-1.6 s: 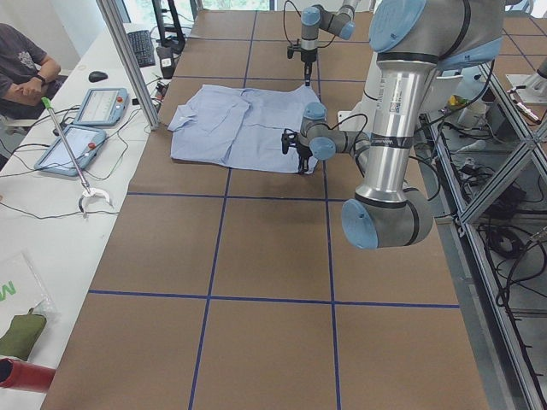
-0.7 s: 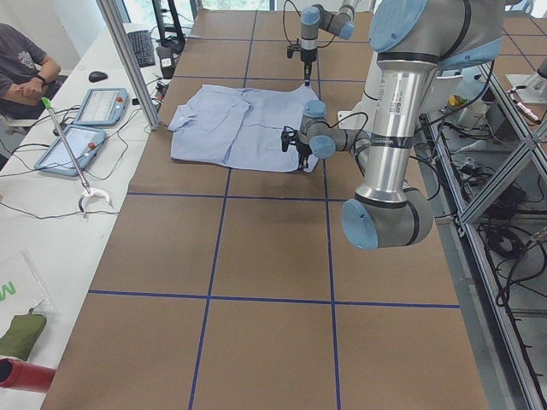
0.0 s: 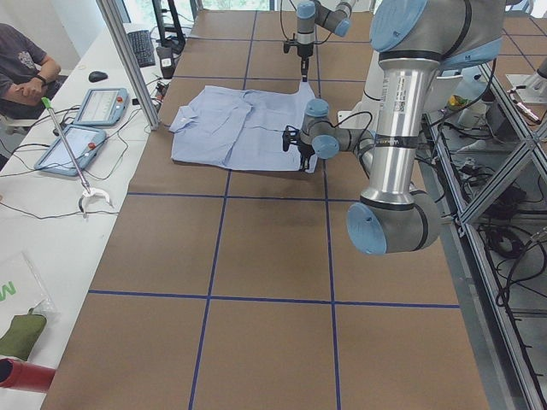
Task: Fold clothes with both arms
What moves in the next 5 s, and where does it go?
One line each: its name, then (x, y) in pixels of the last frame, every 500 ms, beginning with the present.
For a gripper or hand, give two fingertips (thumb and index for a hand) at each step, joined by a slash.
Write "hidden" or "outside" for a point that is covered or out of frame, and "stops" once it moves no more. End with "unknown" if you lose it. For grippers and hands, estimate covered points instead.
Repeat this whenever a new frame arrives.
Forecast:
light blue shirt: (246, 127) (248, 126) (249, 125) (251, 124) (253, 123) (260, 124) (267, 124) (270, 125) (269, 127) (266, 129) (262, 131)
hand on the right: (21, 85)/(15, 91) (21, 85)/(15, 91) (21, 85)/(15, 91) (21, 85)/(15, 91) (21, 86)/(16, 92) (21, 87)/(19, 96) (21, 87)/(22, 100) stops
robot's left gripper: (302, 171)/(302, 171) (304, 168)/(304, 168) (306, 157)/(306, 157) (312, 151)/(312, 150) (316, 144)/(316, 144) (326, 137)/(326, 137) (341, 130)/(341, 130) (348, 124)/(348, 124) (339, 130)/(339, 129) (316, 132)/(316, 132) (291, 132)/(291, 131)
robot's right gripper: (305, 82)/(305, 82) (305, 81)/(305, 81) (305, 75)/(305, 75) (307, 66)/(307, 66) (306, 61)/(306, 61) (312, 57)/(312, 57) (320, 53)/(320, 53) (324, 49)/(324, 49) (309, 50)/(309, 50) (293, 56)/(293, 56) (273, 58)/(273, 58)

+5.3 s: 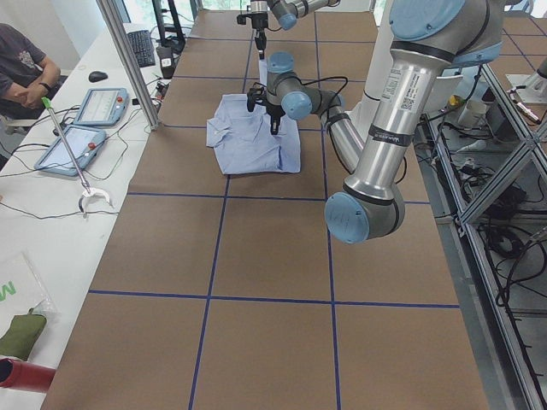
robot's left gripper: (275, 134)/(275, 134) (257, 136)/(257, 135) (246, 143)/(246, 143) (238, 149)/(238, 149) (234, 153)/(234, 152) (234, 152)/(234, 152) (232, 158)/(234, 148) (235, 154)/(238, 137) (236, 151)/(239, 133) stops
robot's right gripper: (263, 60)/(263, 60) (253, 61)/(253, 61) (244, 65)/(244, 65) (236, 71)/(236, 71) (235, 74)/(235, 74) (236, 76)/(236, 76) (234, 76)/(238, 74) (248, 77)/(252, 73) (265, 90)/(268, 85) (270, 93)/(272, 87) (271, 94)/(273, 91)

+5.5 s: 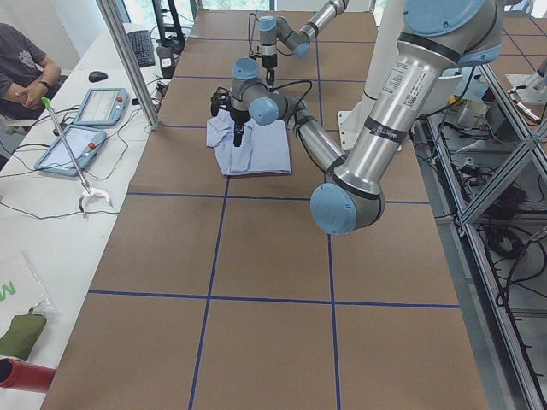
light blue shirt: (252, 133) (254, 129) (262, 123) (282, 114) (293, 109) stops
hand on the left: (28, 91)/(33, 98) (28, 90)/(33, 98) (28, 90)/(33, 97) (28, 90)/(33, 97) (28, 90)/(33, 97) (28, 90)/(33, 98) (29, 90)/(33, 98) (29, 90)/(33, 99) (31, 89)/(35, 97) (37, 85)/(41, 92) (43, 80)/(47, 87)
hand on the right: (21, 92)/(23, 103) (21, 92)/(23, 103) (21, 91)/(23, 103) (22, 91)/(24, 103) (22, 91)/(25, 103) (22, 91)/(25, 104) (23, 92)/(27, 104) (24, 93)/(29, 105) (25, 94)/(31, 105) (27, 96)/(31, 106) (30, 98)/(32, 107)
robot's left gripper: (237, 146)/(240, 129) (237, 146)/(239, 129) (237, 146)/(240, 129) (238, 145)/(240, 128) (238, 144)/(240, 127) (255, 142)/(256, 124) (302, 136)/(298, 120) (317, 144)/(310, 130) (313, 149)/(307, 138) (311, 150)/(306, 139) (309, 152)/(304, 142)
robot's right gripper: (272, 93)/(273, 92) (279, 87)/(279, 87) (299, 76)/(299, 76) (326, 69)/(326, 69) (337, 66)/(337, 65) (323, 62)/(322, 59) (302, 53)/(303, 52) (297, 50)/(298, 50) stops

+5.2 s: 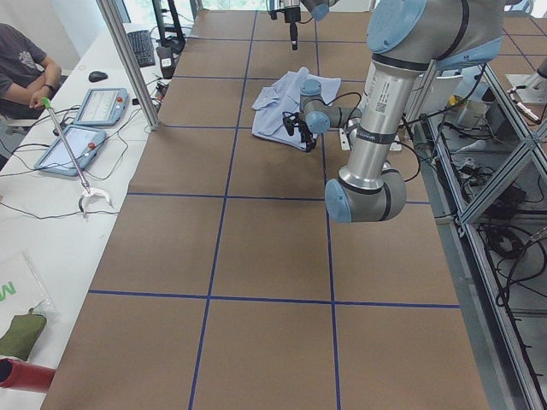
light blue shirt: (295, 108) (295, 108) (295, 108) (294, 108) (292, 108) (291, 109) (282, 110) (274, 112) (267, 114) (260, 117) (256, 118)
robot's left gripper: (308, 152)/(304, 143) (308, 153)/(304, 144) (309, 152)/(304, 143) (308, 150)/(305, 144) (307, 144)/(307, 144) (288, 141)/(287, 141) (254, 135)/(254, 135) (224, 133)/(224, 133) (208, 132)/(208, 132) (202, 128)/(202, 127) (202, 128)/(203, 114)
robot's right gripper: (296, 51)/(296, 51) (295, 52)/(296, 51) (294, 51)/(295, 50) (293, 51)/(294, 50) (292, 51)/(293, 50) (291, 51)/(292, 50) (290, 51)/(292, 50) (290, 51)/(291, 50) (289, 52)/(291, 50) (287, 52)/(289, 50) (282, 54)/(283, 52)

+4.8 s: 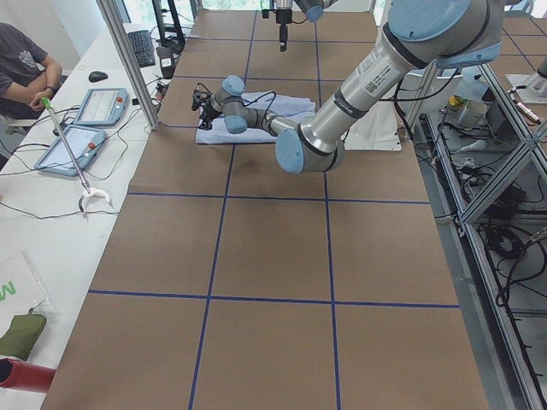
robot's left gripper: (201, 128)/(202, 121) (208, 134)/(209, 116) (222, 146)/(223, 128) (238, 153)/(239, 134) (240, 153)/(241, 134) (242, 153)/(243, 134) (242, 154)/(243, 134) (245, 153)/(245, 134) (247, 153)/(248, 133) stops
robot's right gripper: (284, 52)/(285, 51) (277, 58)/(279, 55) (271, 73)/(272, 65) (261, 94)/(261, 83) (251, 111)/(250, 97) (252, 117)/(250, 101) (257, 121)/(254, 104) (258, 120)/(256, 103) (259, 119)/(256, 103) (259, 118)/(256, 101) (259, 111)/(255, 95)

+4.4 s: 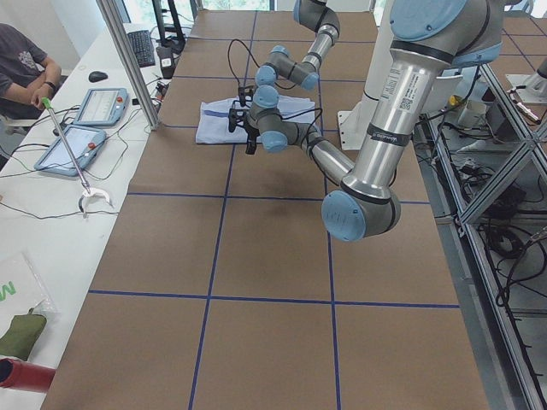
robot's left gripper: (248, 152)/(249, 133) (249, 151)/(250, 132) (250, 150)/(251, 131) (251, 147)/(251, 128) (252, 142)/(252, 123) (252, 138)/(252, 119) (252, 138)/(252, 119) (252, 138)/(252, 118) (252, 136)/(252, 117) stops
robot's right gripper: (259, 118)/(256, 102) (258, 113)/(255, 97) (259, 107)/(256, 91) (257, 100)/(253, 84) (256, 86)/(251, 70) (251, 79)/(247, 64) (242, 84)/(237, 70) (237, 93)/(231, 80) (237, 96)/(231, 83) (234, 93)/(229, 80) (228, 83)/(223, 70)

